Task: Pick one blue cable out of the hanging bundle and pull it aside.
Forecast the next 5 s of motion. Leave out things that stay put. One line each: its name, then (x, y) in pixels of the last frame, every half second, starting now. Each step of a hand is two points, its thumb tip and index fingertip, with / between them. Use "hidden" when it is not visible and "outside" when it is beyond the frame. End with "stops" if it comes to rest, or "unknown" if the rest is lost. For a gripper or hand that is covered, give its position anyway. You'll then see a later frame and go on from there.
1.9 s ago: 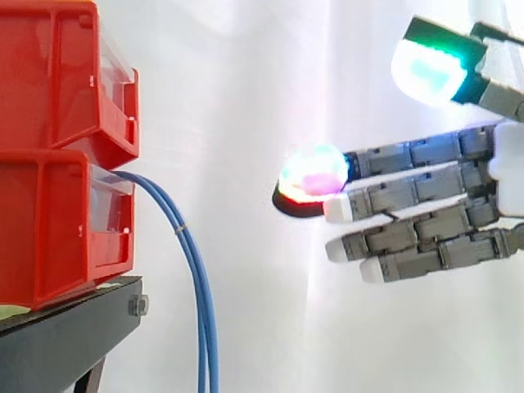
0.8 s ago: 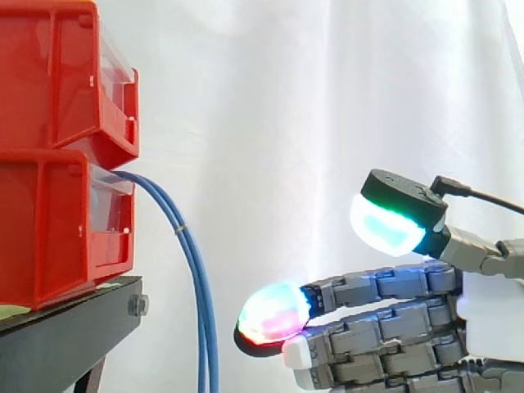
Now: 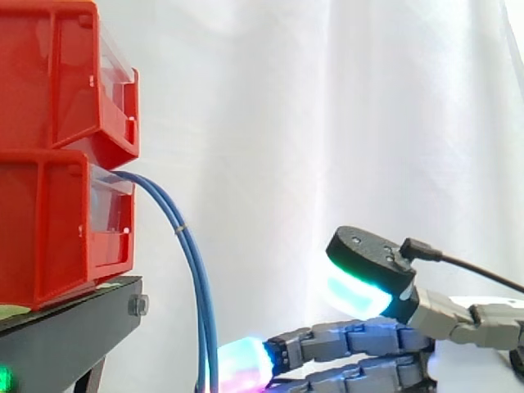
blue cable: (196, 257) (196, 257) (198, 256) (195, 255) (201, 257) (228, 249) (244, 247) (273, 226) (293, 200) (301, 195) (294, 202)
blue cable with tan tie: (195, 259) (195, 259) (197, 258) (193, 257) (196, 259) (224, 251) (241, 249) (268, 228) (287, 197) (295, 193) (291, 204)
blue cable: (191, 260) (191, 260) (188, 259) (181, 254) (189, 262) (217, 253) (235, 252) (263, 232) (283, 200) (291, 195) (285, 206)
five-fingered robot hand: (324, 291)/(206, 370) (303, 329)/(185, 391) (295, 302)/(152, 378) (264, 223)/(103, 324) (267, 255)/(129, 349) (271, 211)/(147, 295) (279, 200)/(173, 283) (291, 175)/(198, 247) (300, 188)/(234, 208) (298, 186)/(253, 208) (286, 175)/(247, 222)

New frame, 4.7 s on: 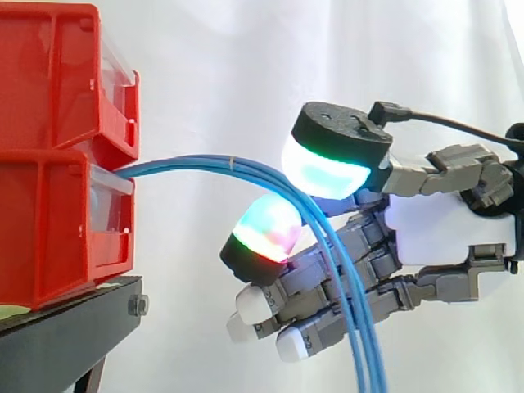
blue cable: (301, 199) (289, 204) (278, 210) (282, 206) (280, 207) (281, 205) (285, 207) stops
blue cable with tan tie: (298, 201) (286, 206) (274, 211) (278, 209) (276, 209) (279, 206) (283, 207) (278, 208) (273, 209) (259, 212) (245, 216)
blue cable: (292, 202) (281, 209) (269, 215) (273, 214) (271, 212) (274, 207) (280, 207) (281, 208) (282, 208) (285, 208) (288, 207)
five-fingered robot hand: (295, 174)/(255, 218) (281, 176)/(241, 225) (267, 179)/(228, 233) (262, 165)/(232, 225) (266, 191)/(235, 223) (267, 187)/(241, 215) (268, 186)/(247, 212) (278, 202)/(249, 213) (288, 218)/(251, 214) (281, 206)/(253, 214) (275, 193)/(254, 213)

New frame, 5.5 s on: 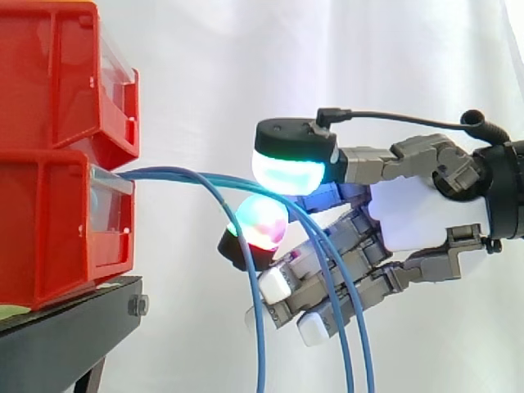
blue cable: (287, 205) (286, 205) (285, 205) (286, 204) (286, 204) (291, 201) (288, 205) (289, 210) (295, 208) (298, 205) (297, 203)
blue cable with tan tie: (232, 219) (229, 224) (227, 228) (226, 229) (225, 229) (218, 236) (206, 245) (200, 250) stops
blue cable: (291, 207) (294, 212) (295, 215) (285, 211) (283, 209) (284, 230) (234, 251) (199, 255) stops
five-fingered robot hand: (268, 181)/(255, 212) (273, 180)/(256, 215) (277, 183)/(258, 218) (284, 210)/(259, 217) (288, 215)/(258, 216) (280, 197)/(264, 214) (282, 188)/(265, 220) (278, 187)/(265, 222) (277, 191)/(268, 218) (279, 189)/(271, 215) (281, 187)/(270, 211)

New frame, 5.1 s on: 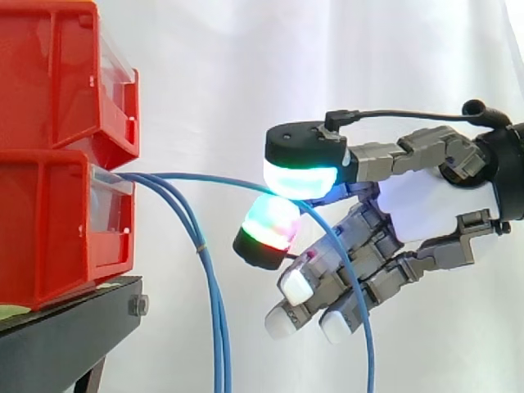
blue cable: (297, 202) (304, 198) (307, 223) (310, 248) (304, 238) (301, 224) (299, 213) stops
blue cable: (200, 255) (197, 256) (191, 259) (185, 261) stops
five-fingered robot hand: (281, 187)/(269, 210) (287, 186)/(278, 207) (308, 217)/(300, 238) (329, 247)/(323, 269) (316, 235)/(308, 255) (309, 219)/(298, 238) (305, 209)/(292, 227) stops

